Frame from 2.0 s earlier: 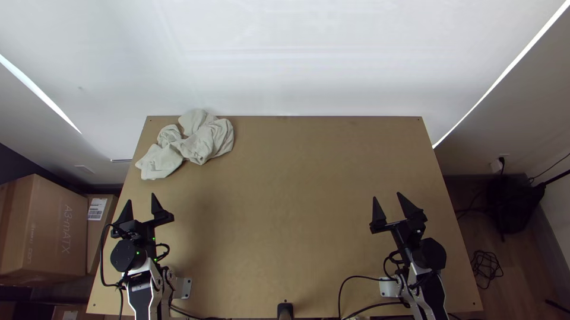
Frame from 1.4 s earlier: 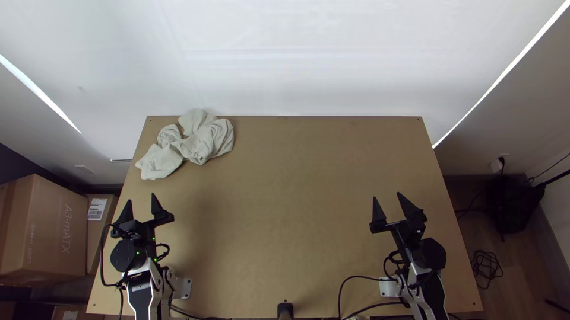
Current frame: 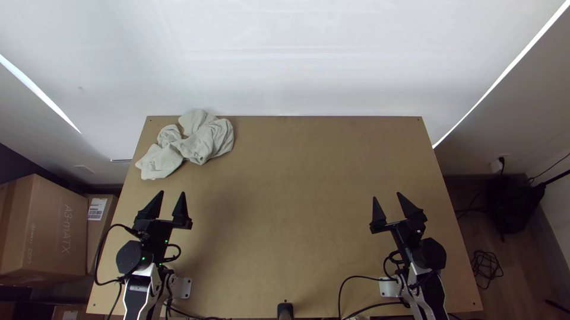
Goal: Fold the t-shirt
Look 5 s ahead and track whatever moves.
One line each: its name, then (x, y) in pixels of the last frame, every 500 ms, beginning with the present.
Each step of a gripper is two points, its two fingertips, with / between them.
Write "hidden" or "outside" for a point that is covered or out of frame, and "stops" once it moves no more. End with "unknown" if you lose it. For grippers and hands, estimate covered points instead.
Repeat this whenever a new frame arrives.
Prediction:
beige t-shirt: (188, 145) (188, 145) (188, 145) (188, 145) (188, 145) (191, 143) (219, 145) (282, 153) (286, 177) (283, 192) (283, 194)
robot's left gripper: (165, 191)/(190, 193) (168, 173)/(195, 175) (191, 165)/(215, 165) (199, 158)/(223, 157) (191, 154)/(215, 155) (181, 123)/(209, 124) (210, 118)/(240, 127) (253, 81)/(289, 98) (265, 99)/(297, 118) (285, 144)/(309, 165) (264, 158)/(285, 180)
robot's right gripper: (372, 197)/(398, 192) (372, 197)/(398, 192) (372, 197)/(398, 192) (372, 197)/(398, 192) (372, 197)/(398, 192) (372, 197)/(398, 192) (373, 197)/(399, 192) (390, 188)/(420, 185) (394, 169)/(425, 168) (367, 149)/(393, 149) (331, 147)/(353, 143)

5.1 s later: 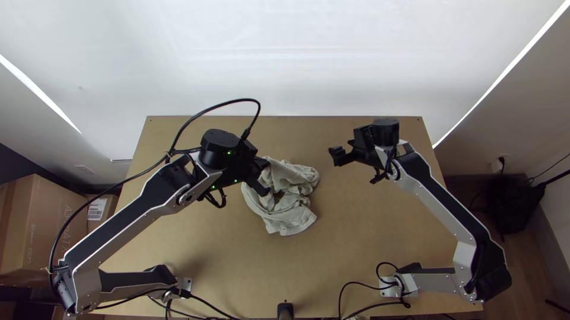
beige t-shirt: (282, 194) (282, 192) (281, 191) (281, 191) (282, 188) (291, 176) (299, 169) (302, 166) (310, 152) (320, 140) (333, 150)
robot's left gripper: (260, 154)/(281, 176) (250, 146)/(273, 165) (248, 145)/(271, 165) (249, 147)/(273, 167) (245, 144)/(269, 163) (248, 167)/(266, 189) (262, 185)/(276, 205) (276, 191)/(292, 208) (255, 165)/(274, 179) (216, 114)/(242, 128) (186, 127)/(214, 147)
robot's right gripper: (326, 148)/(348, 140) (307, 180)/(320, 161) (287, 172)/(298, 155) (273, 172)/(281, 155) (279, 164)/(289, 150) (307, 110)/(324, 102) (320, 94)/(339, 90) (321, 92)/(341, 89) (349, 88)/(370, 86) (374, 84)/(400, 77) (435, 111)/(476, 90)

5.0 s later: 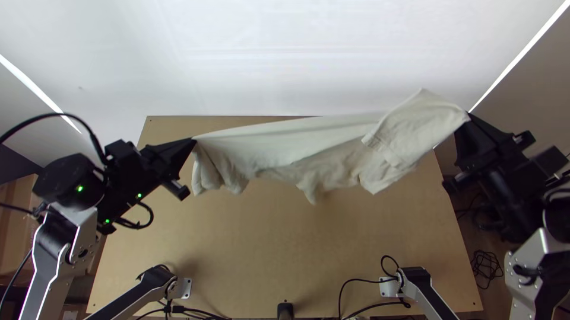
beige t-shirt: (333, 150) (320, 173) (308, 188) (307, 187) (308, 188) (308, 187) (311, 184) (311, 162) (305, 150) (301, 171) (300, 195)
robot's left gripper: (185, 129)/(214, 149) (215, 171)/(235, 181) (225, 159)/(244, 162) (228, 177)/(247, 190) (241, 193)/(257, 211) (247, 200)/(261, 218) (240, 193)/(255, 210) (217, 120)/(242, 127) (171, 53)/(202, 52) (58, 41)/(99, 39) (72, 107)/(111, 112)
robot's right gripper: (435, 114)/(477, 93) (371, 130)/(396, 124) (352, 129)/(372, 129) (347, 122)/(367, 123) (340, 124)/(360, 125) (341, 123)/(362, 124) (353, 117)/(375, 118) (370, 113)/(394, 114) (398, 33)/(431, 34) (507, 57)/(554, 53) (499, 126)/(547, 116)

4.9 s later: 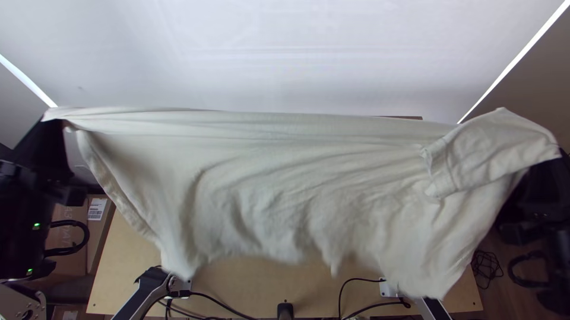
beige t-shirt: (298, 188) (305, 218) (300, 214) (298, 195) (297, 180) stops
robot's left gripper: (42, 97)/(83, 102) (169, 165)/(195, 168) (192, 169)/(214, 169) (202, 144)/(222, 143) (204, 128)/(224, 127) (188, 119)/(211, 116) (169, 129)/(194, 126) (166, 132)/(192, 129) (165, 135)/(190, 131) (180, 190)/(204, 196) (188, 217)/(209, 226)
robot's right gripper: (526, 130)/outside (388, 149)/(417, 146) (356, 147)/(378, 148) (345, 129)/(365, 130) (344, 112)/(364, 114) (361, 128)/(384, 134) (369, 191)/(393, 197) (363, 212)/(386, 217) (358, 209)/(380, 215) stops

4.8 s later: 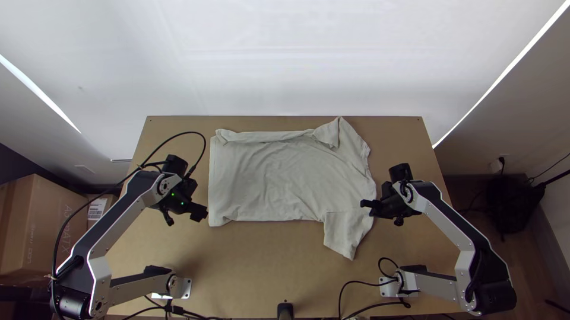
beige t-shirt: (297, 180) (297, 180) (297, 180) (297, 173) (290, 150) (279, 123) (279, 119) (289, 178) (296, 216) (298, 228) (298, 222)
robot's left gripper: (184, 212)/(206, 220) (197, 221)/(218, 231) (205, 217)/(225, 227) (192, 194)/(215, 201) (168, 151)/(196, 155) (136, 107)/(169, 107) (85, 85)/(127, 84) (29, 119)/(74, 119) (142, 173)/(173, 176) (174, 181)/(199, 183) (188, 162)/(211, 162)
robot's right gripper: (359, 212)/(381, 216) (359, 211)/(381, 215) (360, 208)/(383, 212) (367, 199)/(390, 202) (378, 143)/(403, 146) (390, 81)/(419, 83) (447, 62)/(484, 65) (505, 128)/(549, 123) (402, 156)/(431, 156) (374, 163)/(398, 164) (360, 153)/(381, 156)

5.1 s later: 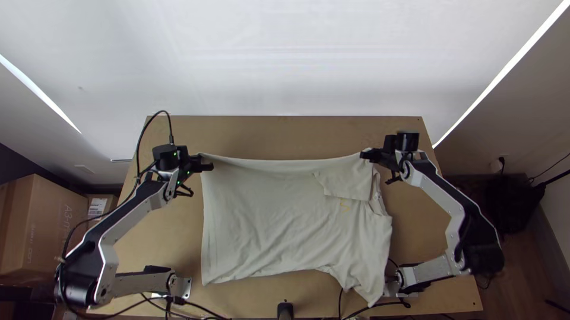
beige t-shirt: (298, 221) (298, 201) (297, 190) (297, 196) (298, 201) stops
robot's left gripper: (190, 158)/(213, 158) (195, 143)/(216, 142) (193, 141)/(214, 138) (189, 153)/(211, 149) (189, 175)/(212, 172) (192, 185)/(214, 183) (181, 191)/(205, 191) (180, 189)/(205, 189) (187, 202)/(212, 209) (193, 232)/(212, 247) (200, 242)/(217, 260)
robot's right gripper: (358, 149)/(379, 152) (355, 130)/(375, 133) (357, 123)/(377, 128) (364, 137)/(385, 142) (364, 157)/(385, 161) (370, 168)/(392, 173) (381, 195)/(404, 202) (371, 221)/(394, 225) (366, 223)/(389, 226) (367, 221)/(389, 224) (379, 221)/(379, 221)

